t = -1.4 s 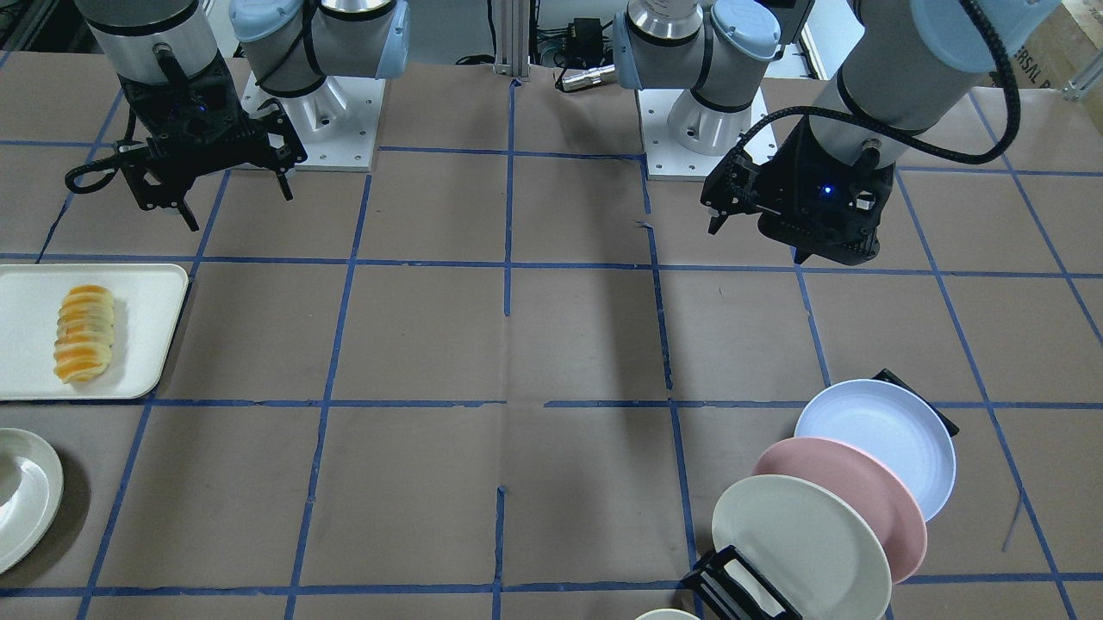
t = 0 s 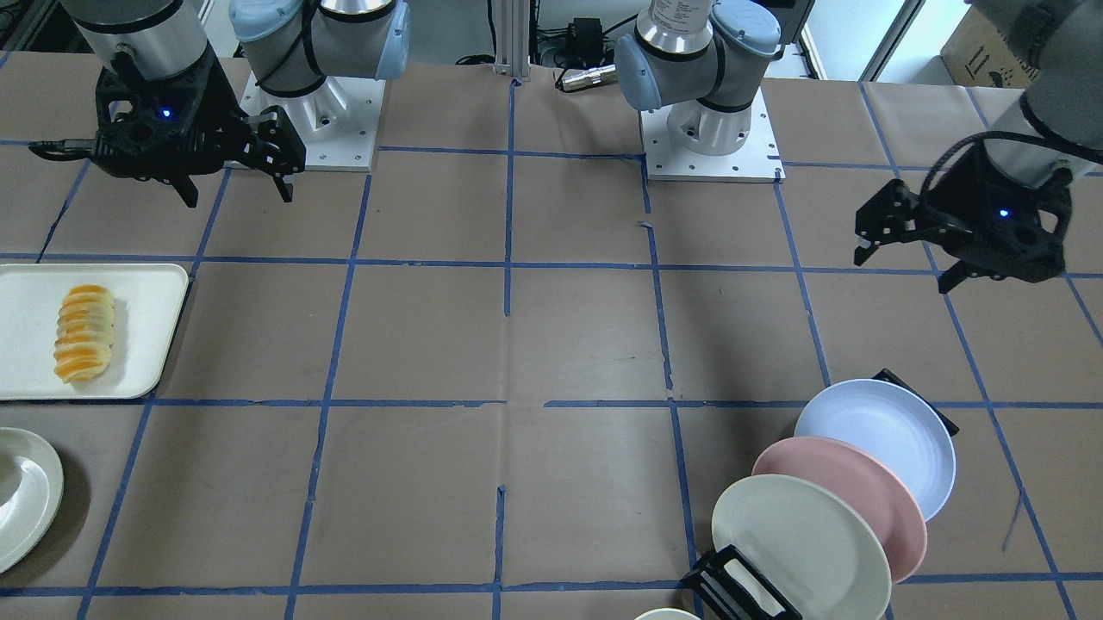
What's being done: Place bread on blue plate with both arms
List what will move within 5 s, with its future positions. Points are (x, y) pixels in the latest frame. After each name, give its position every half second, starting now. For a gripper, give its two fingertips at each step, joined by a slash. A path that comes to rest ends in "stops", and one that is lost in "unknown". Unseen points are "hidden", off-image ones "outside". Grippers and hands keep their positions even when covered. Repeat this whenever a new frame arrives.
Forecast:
golden ridged bread: (84, 334) (84, 334) (84, 334) (84, 334) (86, 334) (89, 333) (83, 330) (72, 324) (130, 294) (200, 259) (263, 239)
blue plate: (875, 453) (875, 453) (875, 453) (875, 453) (877, 454) (881, 457) (889, 425) (900, 367) (792, 344) (665, 328) (562, 322)
robot's left gripper: (928, 286)/(851, 261) (998, 359)/(923, 330) (1017, 465)/(947, 435) (979, 519)/(920, 492) (959, 515)/(904, 490) (944, 504)/(927, 497) (965, 479)/(961, 477) (980, 402)/(975, 400) (930, 326)/(926, 325) (775, 308)/(770, 308) (625, 299)/(620, 300)
robot's right gripper: (287, 198)/(200, 203) (197, 235)/(114, 238) (86, 274)/(9, 282) (86, 318)/(19, 327) (117, 339)/(58, 346) (120, 339)/(70, 345) (102, 339)/(85, 342) (83, 337)/(70, 339) (44, 306)/(35, 308) (144, 256)/(134, 257) (283, 241)/(274, 242)

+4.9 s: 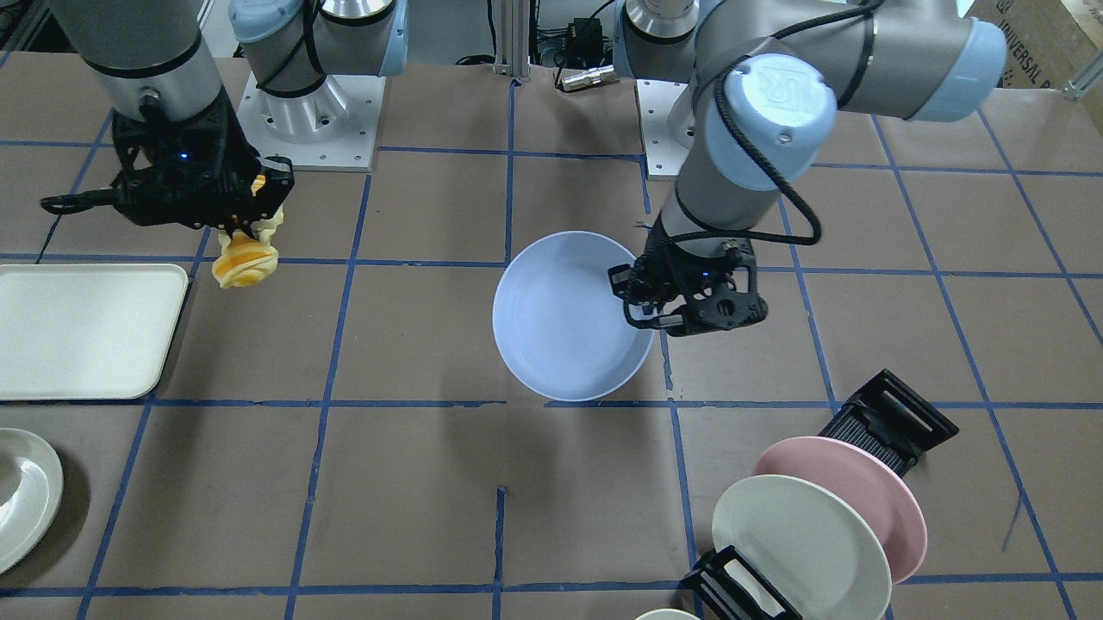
golden ridged bread: (250, 234) (296, 250) (343, 266) (393, 281) (438, 293) (468, 300) (490, 307) (506, 313) (523, 319) stops
blue plate: (574, 317) (534, 334) (506, 346) stops
robot's left gripper: (656, 307)/(651, 307) (574, 287)/(568, 288) (590, 287)/(536, 295) (727, 305)/(647, 296) (839, 276)/(762, 269) (847, 262)/(770, 251) (813, 245)/(739, 231) (779, 244)/(709, 225) (792, 248)/(721, 232) (793, 250)/(722, 234) (802, 249)/(729, 235)
robot's right gripper: (252, 242)/(243, 243) (324, 255)/(316, 256) (340, 263)/(332, 264) (409, 278)/(401, 279) (457, 297)/(450, 298) (493, 308)/(487, 309) (517, 319)/(512, 321) (527, 316)/(506, 324) (544, 303)/(487, 325) (507, 307)/(434, 326) (385, 288)/(296, 301)

